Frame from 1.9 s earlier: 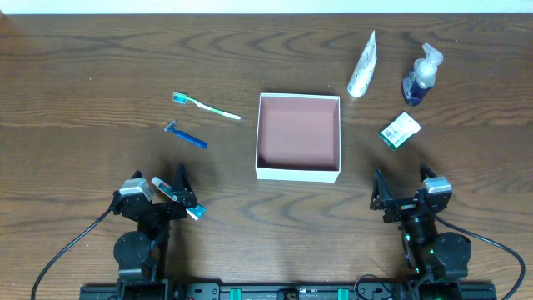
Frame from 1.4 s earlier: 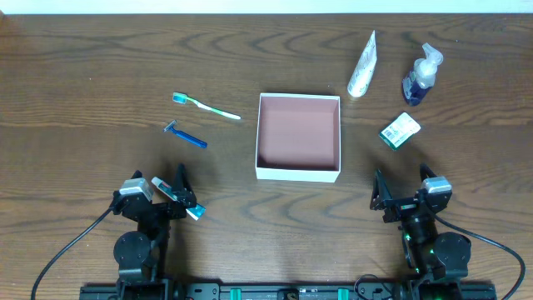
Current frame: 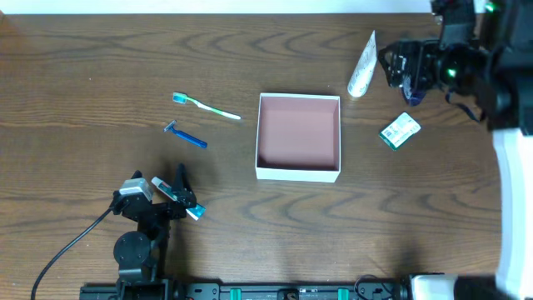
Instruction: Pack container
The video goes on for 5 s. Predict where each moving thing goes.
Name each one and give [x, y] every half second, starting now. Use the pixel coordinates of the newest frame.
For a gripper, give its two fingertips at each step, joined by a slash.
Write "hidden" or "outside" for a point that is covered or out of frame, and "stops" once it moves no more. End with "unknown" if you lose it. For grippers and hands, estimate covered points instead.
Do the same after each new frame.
white cream tube: [363, 67] [363, 67] [363, 67] [363, 67] [363, 66] [367, 62] [358, 57] [317, 88] [284, 103] [270, 105] [269, 102]
robot's right gripper: [377, 55]/[424, 51] [348, 65]/[392, 57] [353, 52]/[390, 49] [357, 50]/[378, 49] [369, 49]/[369, 49] [372, 47]/[372, 47] [372, 40]/[372, 40] [315, 73]/[315, 73] [277, 85]/[277, 85] [273, 85]/[273, 85] [261, 81]/[283, 80]

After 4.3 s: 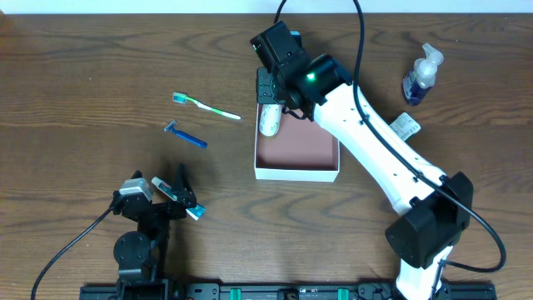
robot's right gripper: [274, 86]/[274, 86] [272, 81]/[272, 81] [252, 82]/[283, 79] [276, 48]/[321, 43] [388, 32]/[441, 29] [420, 48]/[468, 42] [409, 64]/[443, 58] [410, 67]/[433, 64] [411, 65]/[434, 63] [416, 60]/[437, 58] [420, 57]/[442, 55]

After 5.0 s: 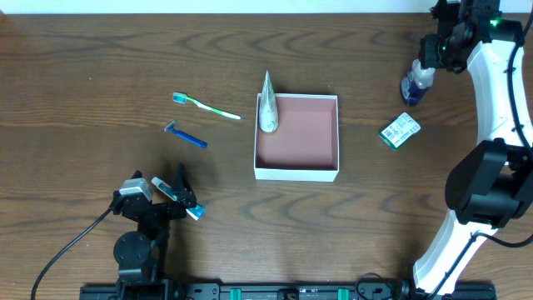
blue soap pump bottle: [419, 77] [419, 77] [419, 77] [419, 77] [424, 86] [425, 88] [406, 63] [330, 72] [309, 87] [292, 100] [288, 100]
green and white soap packet: [400, 131] [400, 131] [400, 131] [400, 131] [400, 132] [386, 156] stops
robot's right gripper: [420, 57]/[442, 55] [419, 57]/[443, 56] [419, 58]/[441, 57] [421, 60]/[440, 59] [424, 62]/[432, 62] [426, 62]/[434, 62] [422, 28]/[431, 27] [321, 50]/[329, 45] [296, 67]/[303, 62] [280, 78]/[286, 73] [275, 77]/[281, 72]

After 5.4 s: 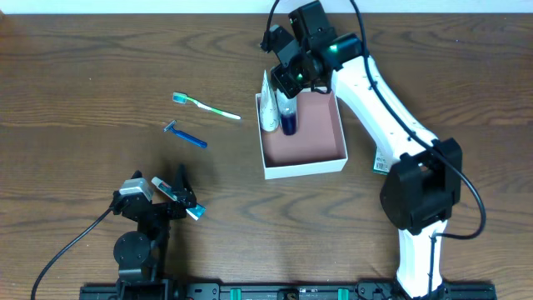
blue soap pump bottle: [286, 104] [290, 116] [290, 115] [290, 115] [290, 115] [289, 115] [288, 114] [287, 113] [286, 114] stops
robot's right gripper: [273, 84]/[280, 77] [265, 86]/[285, 69] [275, 73]/[298, 55] [313, 99]/[328, 94] [308, 121]/[322, 117] [304, 117]/[317, 113] [300, 105]/[314, 102] [297, 101]/[311, 97] [292, 105]/[307, 100] [295, 113]/[316, 108] [302, 134]/[325, 131]

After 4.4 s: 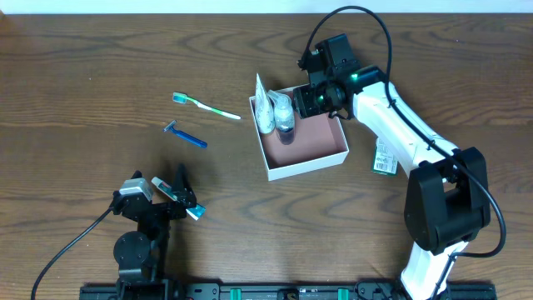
robot's right gripper: [293, 107]/[313, 102] [302, 132]/[323, 129] [297, 140]/[319, 136] [284, 126]/[307, 124] [287, 129]/[311, 125] [297, 127]/[322, 120] [298, 103]/[324, 99] [294, 95]/[320, 91] [298, 96]/[326, 89] [314, 123]/[342, 116] [326, 148]/[353, 143]

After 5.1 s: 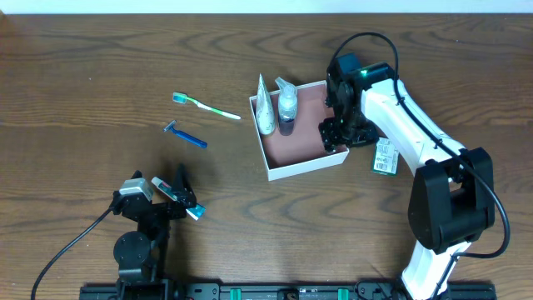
green and white soap packet: [386, 156] [386, 156] [386, 156] [386, 156] [386, 156] [386, 156] [386, 155] [386, 154] [383, 147] [378, 133] [376, 127]
robot's right gripper: [328, 151]/[356, 146] [327, 160]/[357, 157] [327, 145]/[357, 144] [334, 113]/[375, 114] [370, 120]/[412, 128] [366, 152]/[404, 161] [367, 150]/[401, 157] [376, 150]/[395, 153] [374, 146]/[395, 149] [375, 103]/[398, 105] [371, 103]/[402, 106]

